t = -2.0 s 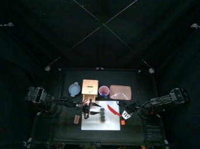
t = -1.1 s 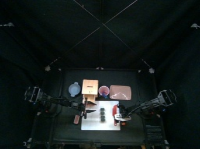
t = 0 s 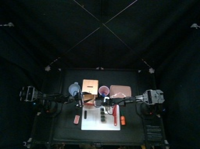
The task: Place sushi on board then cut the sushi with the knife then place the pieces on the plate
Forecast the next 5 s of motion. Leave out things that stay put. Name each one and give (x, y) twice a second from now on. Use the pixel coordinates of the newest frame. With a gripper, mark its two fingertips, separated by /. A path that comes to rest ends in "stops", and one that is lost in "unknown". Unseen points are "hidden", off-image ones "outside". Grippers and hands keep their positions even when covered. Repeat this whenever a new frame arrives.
dark green sushi piece: (102, 110) (102, 110) (107, 110) (116, 94) (114, 91) stops
dark green sushi piece: (102, 114) (102, 114) (102, 114) (102, 114) (102, 114) (102, 114) (102, 114) (102, 114) (105, 110) (113, 100) (119, 92)
robot's left gripper: (89, 93)/(90, 99) (88, 92)/(89, 99) (88, 91)/(89, 98) (87, 91)/(89, 98) (85, 91)/(86, 97) (84, 91)/(86, 97) (85, 90)/(87, 97) stops
robot's right gripper: (102, 111)/(102, 105) (102, 111)/(102, 107) (110, 111)/(111, 108) (114, 93)/(118, 92) (112, 91)/(116, 91) (112, 92)/(117, 91) (108, 109)/(109, 103) (102, 115)/(102, 109) (102, 116)/(102, 111) (115, 104)/(117, 101) (117, 91)/(120, 91)

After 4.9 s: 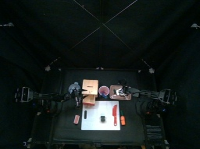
dark green sushi piece: (103, 117) (103, 117) (103, 117) (103, 117) (103, 117) (103, 117) (103, 117) hidden hidden hidden (123, 92)
robot's right gripper: (118, 92)/(121, 92) (116, 91)/(120, 91) (115, 91)/(120, 90) (115, 89)/(120, 89) (107, 111)/(109, 106) (102, 119)/(102, 113) (102, 119)/(102, 113) (111, 110)/(113, 106) (122, 92)/(126, 92) (119, 93)/(125, 92) (109, 114)/(112, 108)

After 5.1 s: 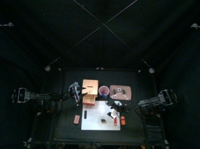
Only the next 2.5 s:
robot's right gripper: (105, 118)/(107, 112) (103, 124)/(103, 116) (103, 120)/(104, 117) (125, 99)/(128, 97) (125, 92)/(129, 91) (125, 92)/(130, 91)

